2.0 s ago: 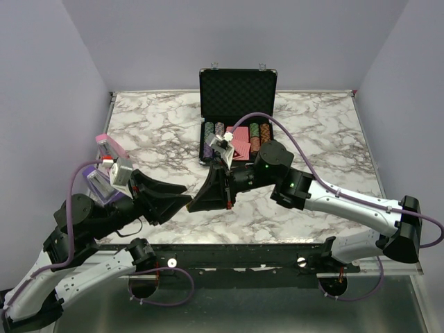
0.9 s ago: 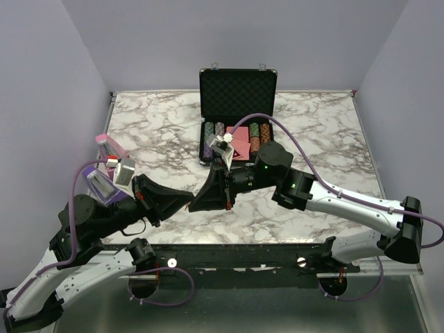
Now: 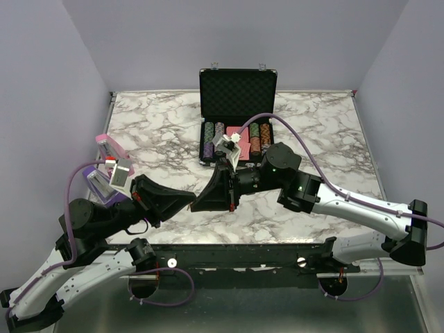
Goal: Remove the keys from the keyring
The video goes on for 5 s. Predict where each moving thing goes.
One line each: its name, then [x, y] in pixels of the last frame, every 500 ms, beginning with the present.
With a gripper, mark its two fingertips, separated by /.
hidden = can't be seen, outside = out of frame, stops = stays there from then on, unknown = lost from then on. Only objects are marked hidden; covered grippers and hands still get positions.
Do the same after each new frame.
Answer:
yellow key tag: [189, 207] [190, 206] [193, 206] [197, 212] [202, 221] [203, 219] [201, 212] [201, 207] [208, 214] [210, 216] [208, 211]
robot's left gripper: [196, 196]/[196, 196] [197, 196]/[197, 196] [198, 195]/[198, 195] [204, 199]/[204, 199] [209, 214]/[209, 214] [211, 218]/[211, 218] [208, 205]/[208, 205] [207, 196]/[207, 196] [208, 200]/[208, 200] [209, 204]/[209, 204] [206, 194]/[206, 194]
robot's right gripper: [191, 205]/[191, 205] [193, 203]/[193, 203] [195, 201]/[195, 201] [199, 203]/[199, 203] [203, 218]/[203, 218] [205, 223]/[205, 223] [203, 210]/[203, 210] [204, 199]/[204, 199] [211, 185]/[211, 185] [208, 178]/[208, 178] [209, 171]/[209, 171]

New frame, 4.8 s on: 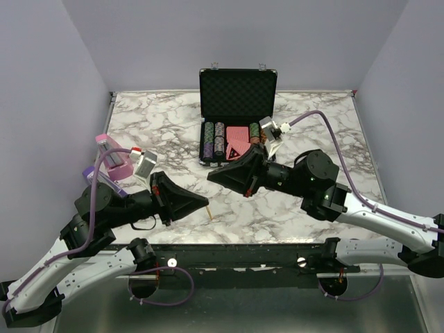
yellow key tag: [210, 213] [204, 207] [200, 201] [204, 206] [206, 211] stops
small silver key with ring: hidden hidden hidden hidden hidden hidden hidden hidden [244, 195] [251, 205] [257, 216]
robot's left gripper: [209, 200]/[209, 200] [196, 188]/[196, 188] [200, 191]/[200, 191] [195, 188]/[210, 188] [186, 184]/[210, 184] [168, 185]/[192, 187] [157, 192]/[182, 194] [153, 190]/[178, 194] [150, 190]/[174, 193] stops
robot's right gripper: [208, 174]/[208, 174] [213, 165]/[213, 165] [222, 158]/[222, 158] [226, 157]/[226, 157] [227, 157]/[227, 157] [229, 159]/[229, 159] [249, 161]/[249, 161] [252, 186]/[252, 186] [245, 187]/[248, 187] [243, 184]/[248, 185] [240, 178]/[261, 180]

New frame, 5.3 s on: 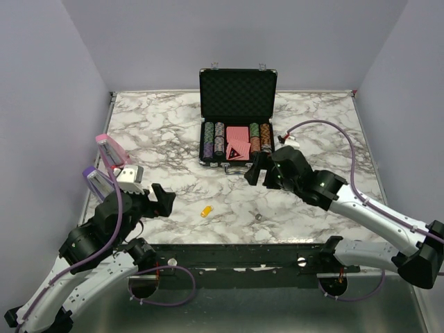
robot's left gripper: [150, 190]/[174, 193] [148, 189]/[171, 192] [154, 176]/[179, 180] [131, 162]/[155, 159] [134, 155]/[157, 153] [138, 149]/[161, 149] [134, 149]/[157, 147] stops
robot's right gripper: [246, 174]/[268, 177] [257, 165]/[279, 168] [267, 167]/[288, 171] [266, 165]/[288, 168] [266, 165]/[287, 168] [265, 165]/[287, 168] [288, 148]/[311, 155] [305, 150]/[328, 157] [304, 152]/[326, 158] [305, 155]/[326, 160] [304, 152]/[325, 156]

